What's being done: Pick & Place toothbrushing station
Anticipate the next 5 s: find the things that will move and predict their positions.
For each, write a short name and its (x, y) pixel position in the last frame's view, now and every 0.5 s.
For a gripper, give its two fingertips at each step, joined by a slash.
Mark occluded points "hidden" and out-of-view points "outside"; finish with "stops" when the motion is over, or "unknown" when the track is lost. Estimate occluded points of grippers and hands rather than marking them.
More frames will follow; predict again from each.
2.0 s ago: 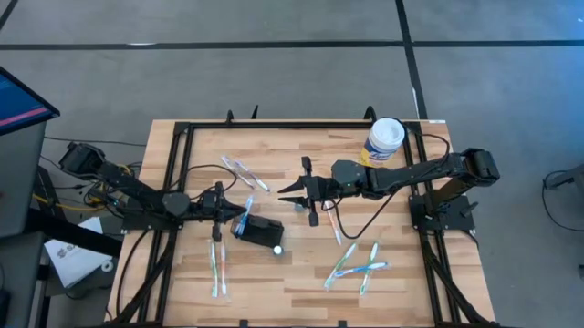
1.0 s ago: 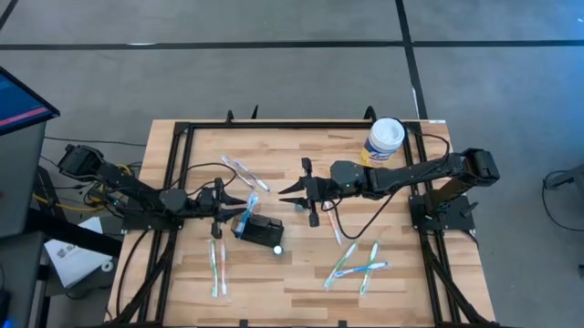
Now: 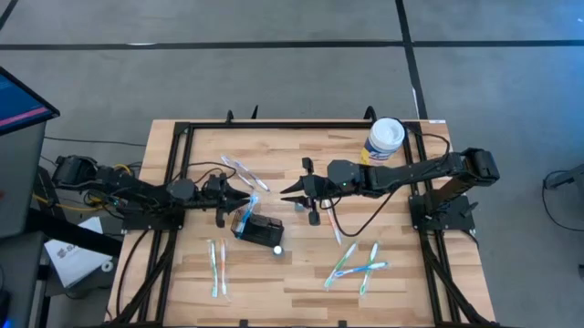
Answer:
robot's left gripper: (250, 196)/(250, 201) (251, 196)/(251, 200) (252, 195)/(252, 201) (253, 197)/(253, 202) (254, 197)/(254, 197) (255, 193)/(255, 193) (254, 193)/(254, 193) (253, 196)/(253, 196) (249, 202)/(249, 202) (248, 207)/(248, 207) (247, 207)/(247, 208)

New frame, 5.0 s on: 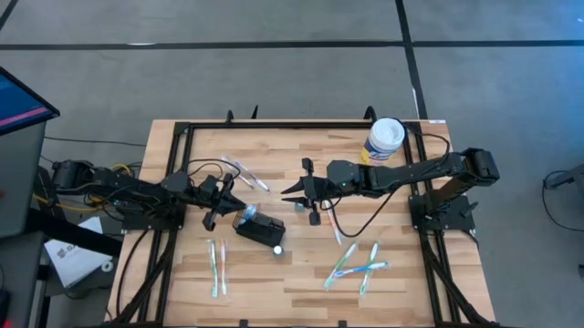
robot's left gripper: (247, 207)/(247, 208) (248, 207)/(247, 209) (243, 200)/(240, 207) (241, 196)/(239, 202) (247, 171)/(247, 176) (235, 152)/(238, 155) (228, 154)/(232, 155) (218, 152)/(228, 154) stops

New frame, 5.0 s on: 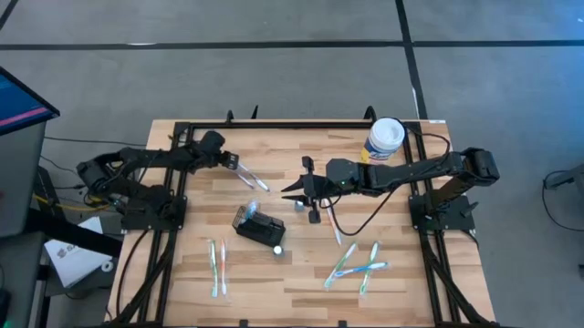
purple toothbrush: (237, 172) (239, 172) (240, 171) (242, 170) (246, 167) (249, 164) (261, 166) (274, 169) (282, 172) stops
robot's left gripper: (220, 153)/(228, 156) (223, 154)/(227, 156) (225, 153)/(225, 153) (231, 143)/(231, 143) (235, 141)/(235, 141) (242, 145)/(242, 145) (266, 151)/(266, 151) (281, 159)/(281, 159) stops
robot's right gripper: (282, 197)/(282, 192) (282, 197)/(282, 192) (282, 197)/(282, 192) (282, 197)/(282, 192) (282, 194)/(282, 190) (280, 183)/(280, 179) (281, 174)/(281, 166) (279, 175)/(280, 160) (279, 173)/(280, 162) (279, 173)/(279, 167) (279, 170)/(279, 170)

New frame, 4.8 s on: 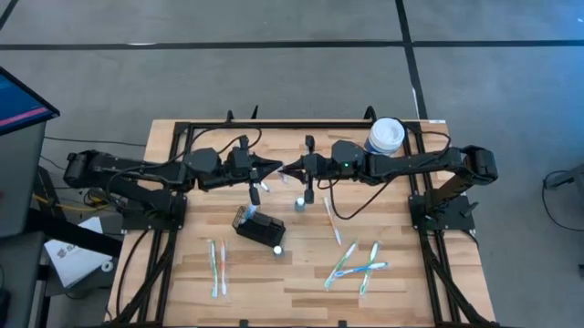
purple toothbrush: (283, 175) (280, 176) (276, 180) (274, 184) (275, 184) (275, 183) (272, 182) (261, 177) (248, 182) (235, 197) (235, 208)
robot's left gripper: (283, 162)/(283, 163) (271, 158)/(272, 161) (268, 179)/(268, 183) (268, 181)/(269, 189) (275, 179)/(277, 191) (275, 180)/(277, 187) (275, 182)/(275, 184) (262, 177)/(262, 179) (248, 183)/(248, 185) (237, 199)/(237, 201) (236, 208)/(236, 210)
robot's right gripper: (279, 170)/(279, 170) (278, 174)/(278, 174) (275, 178)/(275, 178) (274, 181)/(274, 181) (273, 182)/(273, 182) (273, 183)/(273, 183) (274, 181)/(274, 181) (274, 183)/(274, 176) stops

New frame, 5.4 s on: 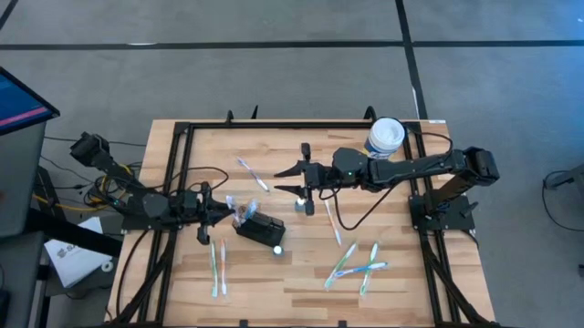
purple toothbrush: (234, 209) (235, 208) (238, 212) (239, 214) (242, 215) stops
robot's left gripper: (234, 207)/(234, 209) (235, 208)/(235, 209) (239, 211)/(239, 213) (240, 212)/(241, 216) (240, 211)/(240, 216) (238, 212)/(238, 217) (226, 225)/(226, 231) (237, 252)/(237, 252) (240, 280)/(240, 280) (230, 284)/(230, 284) (223, 279)/(223, 279)

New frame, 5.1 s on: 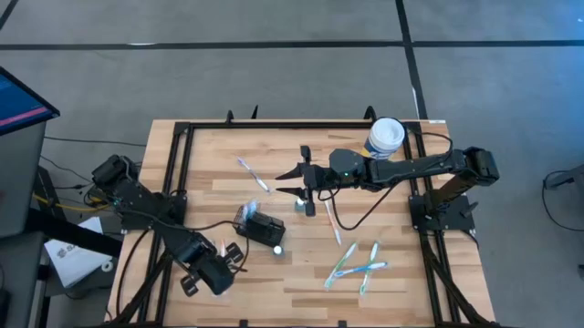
orange toothbrush: (224, 268) (224, 268) (224, 268) (224, 268) (224, 268) (224, 268) (224, 269) (225, 272) (230, 277) (242, 268) (259, 234)
robot's left gripper: (221, 277)/(221, 277) (218, 271)/(218, 271) (223, 276)/(223, 276) (228, 274)/(222, 276) (229, 274)/(221, 276) (226, 274)/(219, 276) (226, 275)/(221, 277) (226, 278)/(225, 279) (232, 284)/(231, 284) (244, 271)/(244, 272) (260, 237)/(260, 238)
robot's right gripper: (276, 189)/(276, 180) (276, 189)/(276, 180) (276, 192)/(276, 183) (276, 192)/(276, 183) (276, 194)/(276, 185) (277, 195)/(276, 186) (277, 195)/(276, 186) (277, 195)/(276, 186) (277, 195)/(276, 186) (276, 202)/(275, 193) (276, 211)/(274, 201)

